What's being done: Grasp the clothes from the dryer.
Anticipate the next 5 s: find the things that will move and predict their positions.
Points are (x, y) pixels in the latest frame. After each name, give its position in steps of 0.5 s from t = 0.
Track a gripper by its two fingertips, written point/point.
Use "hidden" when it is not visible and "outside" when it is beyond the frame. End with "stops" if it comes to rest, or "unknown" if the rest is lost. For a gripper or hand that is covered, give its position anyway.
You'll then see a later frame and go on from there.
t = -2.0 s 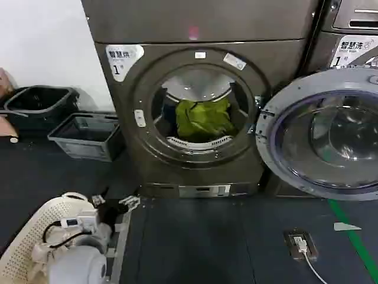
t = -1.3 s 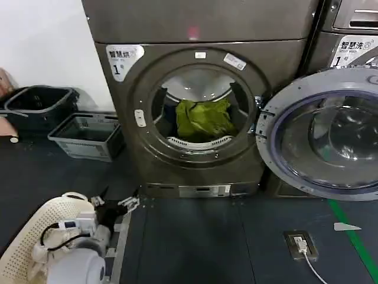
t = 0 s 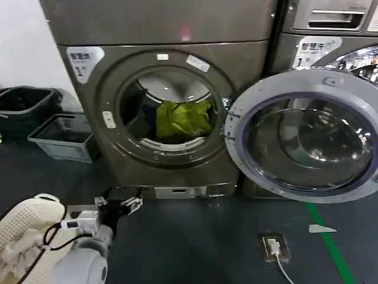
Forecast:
green garment: (182, 121) (177, 121) (169, 123) (166, 123) (167, 126) (166, 130) (165, 137) (164, 143) (163, 151) (162, 159) (160, 170)

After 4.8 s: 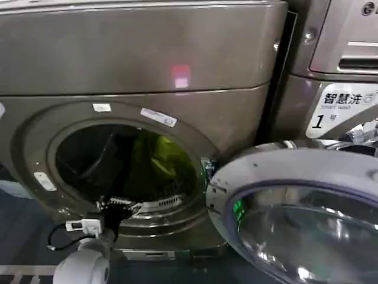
green garment: (161, 164) (158, 178) (155, 187) (155, 187) (155, 187) (155, 187) (156, 187) (157, 187) (158, 187) stops
left gripper: (111, 192)/(140, 193) (112, 190)/(141, 191) (115, 186)/(143, 186) (126, 157)/(151, 159) (130, 150)/(152, 153) (132, 153)/(154, 159) (133, 158)/(155, 167) (135, 164)/(155, 177) (136, 168)/(155, 181) (137, 169)/(156, 181) (139, 170)/(156, 182)

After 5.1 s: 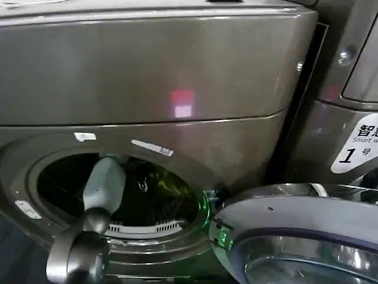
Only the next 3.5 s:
green garment: (161, 188) (160, 187) (158, 188) (155, 187) (153, 183) (151, 180) stops
left gripper: (139, 170)/(157, 182) (146, 170)/(154, 175) (147, 168)/(152, 170) (145, 163)/(150, 165) (143, 157)/(147, 159) (141, 152)/(145, 154) stops

